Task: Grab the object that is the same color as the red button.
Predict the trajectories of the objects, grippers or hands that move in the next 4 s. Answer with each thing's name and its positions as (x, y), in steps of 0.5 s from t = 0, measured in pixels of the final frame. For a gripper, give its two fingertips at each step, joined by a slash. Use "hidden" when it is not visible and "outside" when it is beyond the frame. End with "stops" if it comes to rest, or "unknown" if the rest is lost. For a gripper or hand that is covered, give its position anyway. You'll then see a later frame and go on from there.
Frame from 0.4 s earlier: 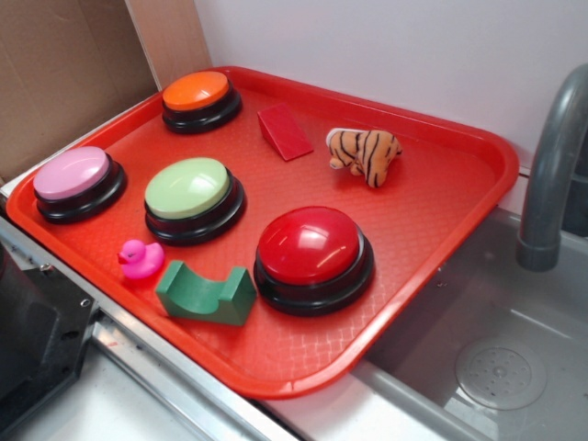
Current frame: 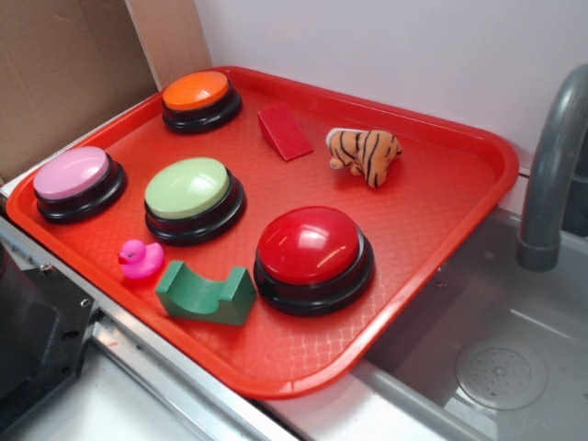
red wedge block: (284, 131) (284, 131) (284, 131) (284, 131) (284, 131) (280, 130) (264, 124) (249, 121) (234, 118)
robot's right gripper: outside outside (210, 22)/(292, 8) (234, 50)/(305, 36) (238, 95)/(302, 87) (234, 120)/(297, 116) (247, 138)/(306, 132) (261, 135)/(302, 133) (229, 124)/(268, 133)

